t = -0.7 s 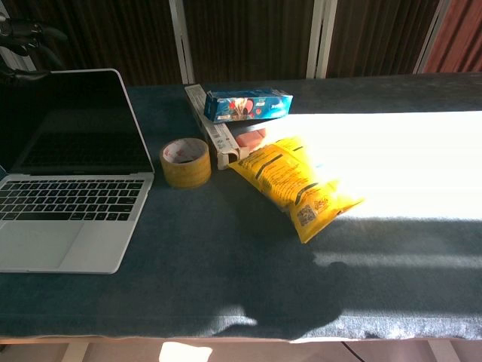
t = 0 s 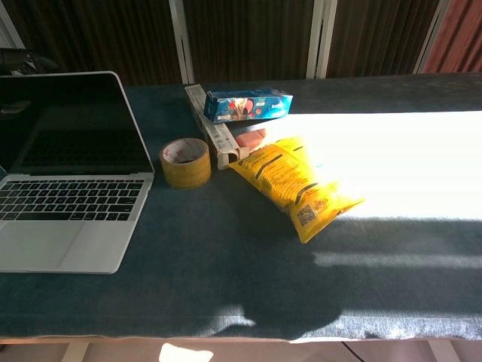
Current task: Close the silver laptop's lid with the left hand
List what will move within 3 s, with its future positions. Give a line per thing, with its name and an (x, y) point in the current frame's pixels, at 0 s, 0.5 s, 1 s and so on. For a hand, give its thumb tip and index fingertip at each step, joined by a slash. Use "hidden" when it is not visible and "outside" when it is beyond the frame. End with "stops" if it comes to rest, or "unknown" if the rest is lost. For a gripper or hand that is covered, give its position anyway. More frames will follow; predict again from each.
silver laptop: (68, 173) (67, 197) (66, 218) (66, 226) stops
black left robot hand: (31, 103)/(41, 83) (16, 151)/(35, 123) (5, 200)/(32, 169) (6, 242)/(34, 215) (12, 268)/(37, 244) (18, 262)/(40, 236) (8, 210)/(40, 159)

